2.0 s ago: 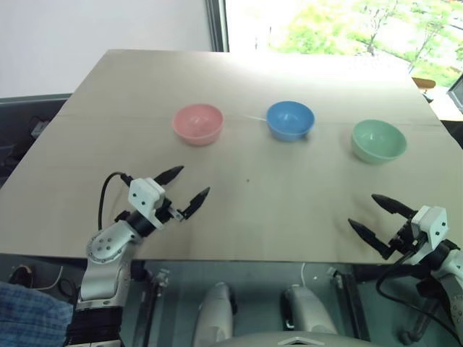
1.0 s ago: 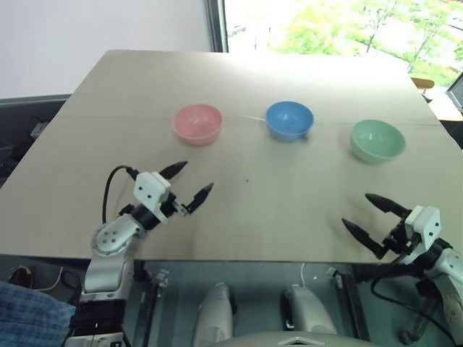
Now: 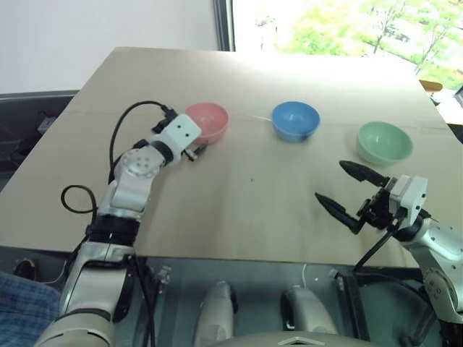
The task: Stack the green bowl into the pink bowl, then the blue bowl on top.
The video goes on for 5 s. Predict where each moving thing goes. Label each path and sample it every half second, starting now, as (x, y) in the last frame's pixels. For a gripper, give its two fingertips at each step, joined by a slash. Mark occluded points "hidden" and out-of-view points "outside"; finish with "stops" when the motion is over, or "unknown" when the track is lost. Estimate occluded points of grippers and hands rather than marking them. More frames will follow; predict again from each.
pink bowl: (202, 123) (202, 123) (195, 119) (264, 123) (271, 156) (272, 166) (274, 168) (269, 168) stops
green bowl: (384, 143) (384, 143) (384, 143) (384, 143) (384, 143) (384, 143) (383, 143) (378, 141) (379, 142) (373, 135) (320, 140)
left gripper: (190, 125)/(208, 142) (198, 129)/(215, 148) (205, 137)/(208, 143) (264, 149)/(266, 155) (271, 174)/(267, 189) (269, 158)/(264, 193) (219, 138)/(235, 167) (206, 146)/(223, 174) (215, 145)/(231, 175) (215, 149)/(231, 180) (205, 148)/(223, 176)
right gripper: (339, 162)/(315, 192) (339, 153)/(314, 185) (340, 154)/(314, 186) (340, 155)/(313, 187) (339, 155)/(313, 188) (343, 157)/(318, 188) (364, 157)/(339, 184) (389, 139)/(367, 163) (378, 150)/(366, 166) (365, 155)/(360, 161) (320, 160)/(315, 170)

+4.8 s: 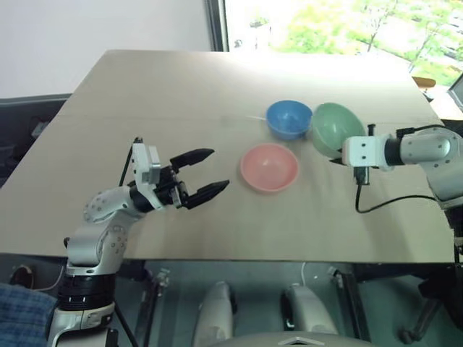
pink bowl: (269, 168) (269, 168) (268, 166) (266, 164) (265, 163) stops
green bowl: (338, 131) (293, 153) (275, 150) (268, 152) (268, 158) (267, 160) (265, 160) stops
blue bowl: (289, 120) (289, 120) (289, 120) (288, 120) (287, 119) (287, 119) (287, 119) (284, 119) (286, 115) (282, 99) (265, 103)
left gripper: (214, 150)/(229, 181) (191, 144)/(213, 170) (186, 151)/(208, 177) (186, 152)/(208, 177) (190, 149)/(211, 173) (188, 141)/(212, 163) (185, 130)/(212, 150) (188, 127)/(215, 148) (190, 126)/(217, 147) (194, 125)/(219, 147) (201, 123)/(225, 145)
right gripper: (337, 150)/(329, 160) (294, 176)/(294, 184) (277, 174)/(280, 182) (281, 155)/(285, 170) (298, 126)/(304, 152) (300, 119)/(305, 146) (291, 123)/(295, 147) (290, 122)/(292, 143) (290, 123)/(291, 136) (287, 121)/(287, 127) (282, 128)/(285, 133)

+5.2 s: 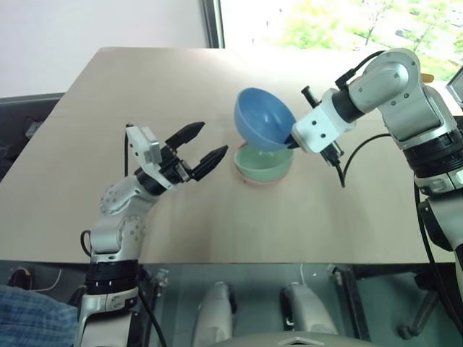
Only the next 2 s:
blue bowl: (265, 119) (265, 152) stops
left gripper: (205, 122)/(228, 145) (206, 124)/(229, 147) (206, 132)/(228, 155) (204, 154)/(224, 174) (194, 166)/(214, 186)
right gripper: (284, 142)/(287, 147) (276, 134)/(299, 166) (311, 137)/(322, 173) (348, 152)/(331, 182) (378, 189)/(357, 211)

